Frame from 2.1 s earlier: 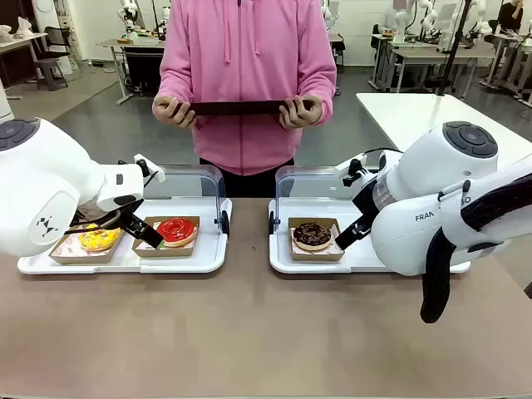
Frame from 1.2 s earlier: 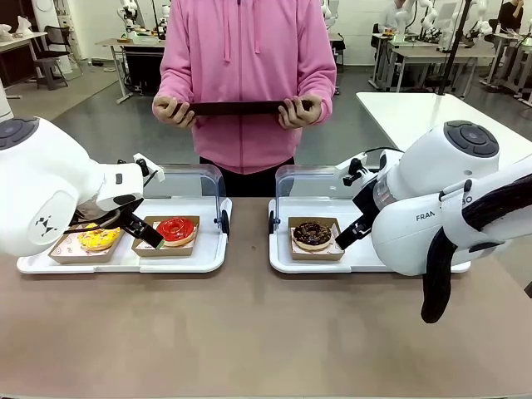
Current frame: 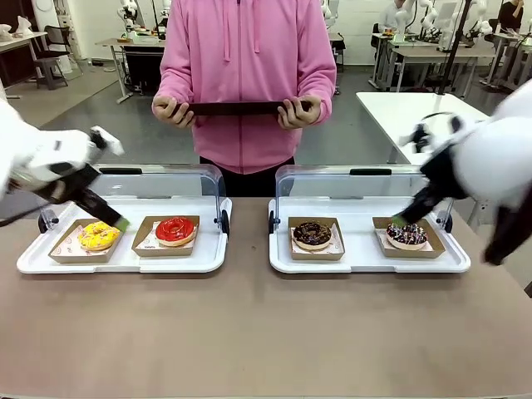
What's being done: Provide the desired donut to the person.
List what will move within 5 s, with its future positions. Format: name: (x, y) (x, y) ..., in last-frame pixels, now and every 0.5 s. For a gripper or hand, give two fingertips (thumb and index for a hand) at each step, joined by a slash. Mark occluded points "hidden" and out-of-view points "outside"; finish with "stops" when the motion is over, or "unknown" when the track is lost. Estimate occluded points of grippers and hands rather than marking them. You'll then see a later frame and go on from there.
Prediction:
dark brown serving tray: (237, 108) (237, 109) (236, 110) (236, 110) (237, 110) (238, 110) (243, 111) (239, 114) (225, 112) stops
hand on the left: (160, 99)/(167, 116) (160, 100)/(167, 117) (160, 101)/(166, 118) (160, 101)/(166, 118) (161, 101)/(167, 118) (161, 101)/(168, 118) (169, 103)/(174, 120) (170, 108)/(170, 126) (159, 106)/(161, 120) stops
hand on the right: (303, 97)/(295, 101) (302, 98)/(295, 101) (301, 100)/(293, 103) (301, 100)/(293, 103) (303, 101)/(296, 103) (303, 101)/(297, 103) (305, 105)/(298, 107) (294, 113)/(289, 116) (295, 122)/(307, 136) (302, 136)/(315, 154) (308, 145)/(318, 165)
robot's left gripper: (127, 228)/(105, 210) (58, 210)/(42, 192) (17, 207)/(4, 187) outside outside stops
robot's right gripper: (415, 203)/(393, 223) (480, 179)/(468, 206) (496, 176)/(490, 203) (495, 167)/(491, 197) (498, 163)/(493, 194) (495, 163)/(492, 195) (497, 166)/(493, 199) stops

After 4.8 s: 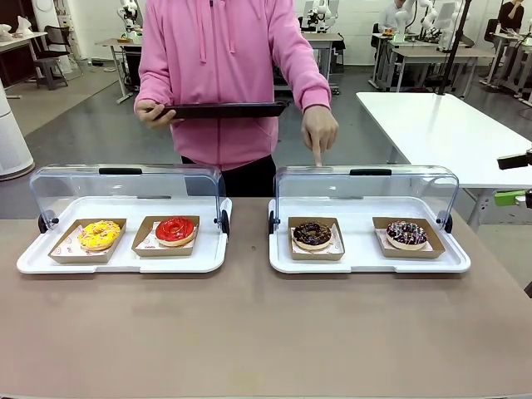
dark brown serving tray: (220, 111) (228, 109) (235, 108) stops
hand on the left: (154, 104)/(157, 117) (162, 102)/(164, 115) (170, 100)/(170, 113) stops
robot's right gripper: (498, 166)/(495, 198) (499, 167)/(495, 199) (477, 162)/(478, 197) (359, 172)/(353, 208) (329, 215)/(328, 248) (331, 211)/(330, 245) (333, 223)/(333, 253) (333, 229)/(334, 258) (331, 236)/(332, 262) (335, 241)/(336, 260) (332, 254)/(332, 258)

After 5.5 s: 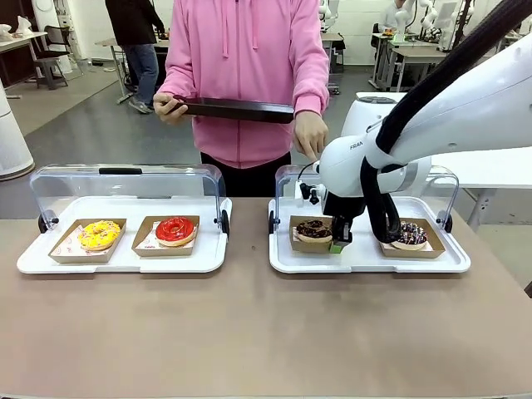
chocolate donut in cardboard box: (315, 234) (338, 235) (351, 185) (353, 173) (354, 171) (356, 170) (357, 170) (357, 170) (357, 170) (345, 155) (311, 141)
dark brown serving tray: (235, 110) (235, 110) (232, 110) (234, 112) (234, 114) (233, 116) (241, 138) (244, 150) stops
hand on the left: (170, 98)/(170, 111) (169, 98)/(170, 111) (167, 101)/(166, 115) (175, 104)/(168, 118) (177, 106)/(170, 119) (175, 108)/(172, 118) (167, 125)/(170, 142) (163, 136)/(167, 155) (163, 140)/(167, 158) stops
hand on the right: (298, 147)/(317, 164) (299, 147)/(318, 165) (294, 110)/(292, 128) (296, 105)/(290, 124) (297, 106)/(293, 126) (295, 105)/(296, 126) (318, 131)/(318, 148) (325, 140)/(324, 155) (326, 142)/(324, 156) (325, 144)/(324, 156) (324, 147)/(328, 157)
robot's right gripper: (334, 251)/(334, 252) (359, 253)/(359, 254) (379, 212)/(380, 213) (382, 201)/(382, 202) (386, 194)/(387, 195) (386, 198)/(386, 199) (386, 197)/(386, 198) (386, 197)/(386, 198) (386, 197)/(386, 198) (382, 190)/(382, 191) (315, 136)/(315, 137)

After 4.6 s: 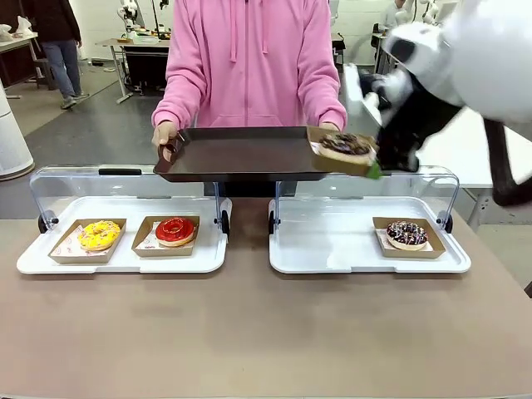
chocolate donut in cardboard box: (343, 151) (304, 138) (273, 130) (277, 141) (278, 148) (278, 146) (277, 139) (274, 131) stops
dark brown serving tray: (244, 154) (244, 154) (244, 154) (244, 154) (244, 154) (244, 151) (244, 144) (243, 135) stops
hand on the left: (164, 141)/(167, 159) (164, 141)/(167, 159) (164, 141)/(167, 159) (164, 141)/(167, 159) (164, 141)/(167, 159) (164, 138)/(168, 156) (168, 132)/(171, 148) (178, 126)/(177, 139) (181, 123)/(177, 135) stops
hand on the right: (325, 145)/(324, 156) (324, 147)/(328, 157) (323, 150)/(332, 158) (323, 150)/(332, 158) (322, 150)/(332, 158) (322, 149)/(331, 157) (320, 143)/(328, 152) (317, 136)/(321, 146) (313, 133)/(318, 142) (307, 136)/(317, 140) (307, 135)/(317, 141)
robot's right gripper: (373, 178)/(373, 179) (307, 133)/(307, 134) (292, 146)/(292, 147) (295, 153)/(296, 158) (299, 149)/(300, 162) (300, 144)/(303, 167) (299, 141)/(303, 166) (299, 141)/(302, 166) (299, 141)/(302, 166) (356, 133)/(360, 158) (439, 174)/(440, 201)

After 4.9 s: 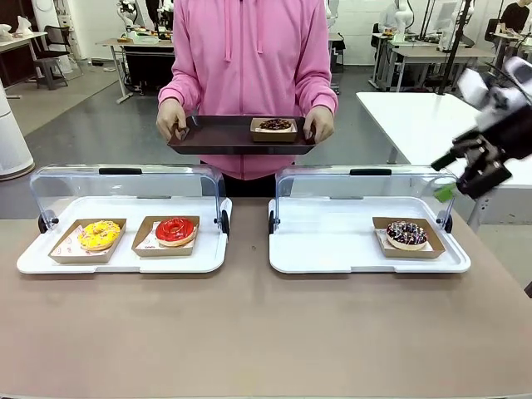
chocolate donut in cardboard box: (274, 129) (274, 130) (272, 129) (271, 128) (269, 127) (266, 126) (255, 127) (257, 125) (263, 123) (269, 121) (273, 121)
dark brown serving tray: (242, 135) (242, 136) (241, 134) (239, 133) (237, 132) (235, 131) (225, 131) (223, 129) (229, 128) (236, 126) (240, 126)
hand on the left: (183, 126)/(179, 139) (182, 127)/(179, 140) (180, 126)/(177, 138) (179, 126)/(176, 136) (176, 124)/(174, 134) (173, 122)/(171, 132) (162, 123)/(158, 133) (160, 121)/(155, 129) (166, 120)/(161, 128) (173, 119)/(168, 127) (177, 119)/(172, 127)
hand on the right: (307, 136)/(317, 140) (308, 135)/(317, 141) (307, 134)/(315, 141) (305, 133)/(314, 141) (352, 133)/(368, 141) (409, 143)/(431, 153) (399, 152)/(422, 165) stops
robot's right gripper: (430, 166)/(433, 194) (468, 162)/(459, 188) (467, 157)/(455, 182) (469, 153)/(456, 178) (468, 151)/(454, 177) (468, 151)/(454, 177) (468, 151)/(454, 177) (468, 151)/(454, 177) (468, 151)/(454, 177) (461, 167)/(455, 198) (433, 217)/(440, 246)

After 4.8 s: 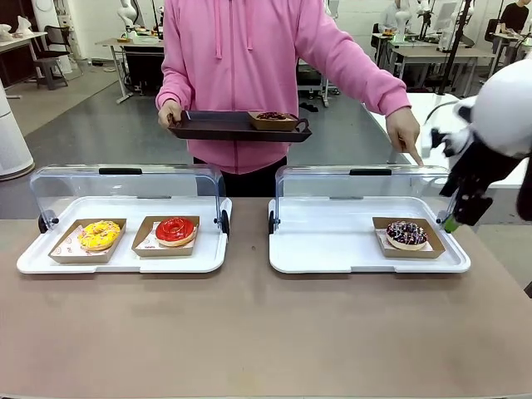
sprinkled, white-drizzled donut in cardboard box: (407, 237) (407, 237) (407, 237) (406, 237) (405, 237) (406, 235) (410, 231) (423, 218) (432, 199) (436, 179) (434, 178)
hand on the right: (399, 150)/(421, 165) (399, 150)/(421, 165) (399, 150)/(421, 165) (400, 150)/(421, 165) (400, 150)/(421, 165) (399, 150)/(421, 165) (399, 150)/(421, 165) (398, 150)/(421, 165) (382, 147)/(398, 161) (314, 133)/(307, 146) (303, 128)/(309, 141)
robot's right gripper: (444, 198)/(446, 228) (432, 231)/(441, 259) (425, 234)/(434, 262) (428, 237)/(435, 260) (431, 245)/(436, 259) (430, 251)/(431, 254) (435, 251)/(435, 251) (457, 236)/(457, 237) (481, 217)/(481, 217) (479, 205)/(480, 205) (483, 198)/(484, 199)

